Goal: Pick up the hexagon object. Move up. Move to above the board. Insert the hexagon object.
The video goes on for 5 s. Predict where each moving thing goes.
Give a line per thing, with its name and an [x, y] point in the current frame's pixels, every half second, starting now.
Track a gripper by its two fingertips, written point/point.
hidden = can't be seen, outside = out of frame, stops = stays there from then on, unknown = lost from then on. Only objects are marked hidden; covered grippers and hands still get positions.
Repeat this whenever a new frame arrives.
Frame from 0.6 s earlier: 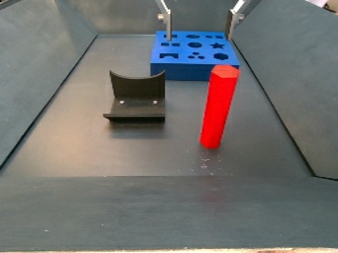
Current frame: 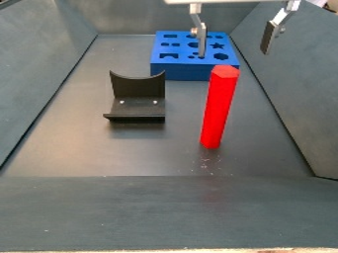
red hexagonal peg: [218, 106] [218, 106] [218, 106] [218, 106] [229, 107] [225, 104] [228, 88] [235, 64] [243, 35] [244, 20] [228, 13]
gripper: [204, 53]/[258, 52] [203, 75]/[256, 74] [204, 92]/[255, 91] [203, 101]/[253, 100] [220, 102]/[242, 101] [218, 98]/[240, 98] [217, 85]/[241, 85] [225, 58]/[250, 59] [239, 7]/[268, 10] outside outside

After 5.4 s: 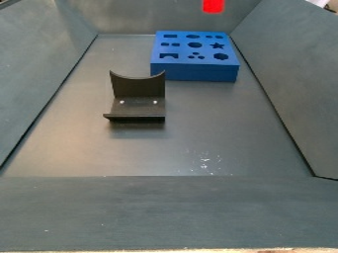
red hexagonal peg: [213, 5] hidden hidden hidden [198, 3] [211, 9] [219, 15] [225, 18] [225, 22] [223, 28] [221, 34]
gripper: outside outside outside outside outside outside outside outside [218, 8]/[232, 10] [217, 16]/[231, 17] [215, 23]/[228, 26]

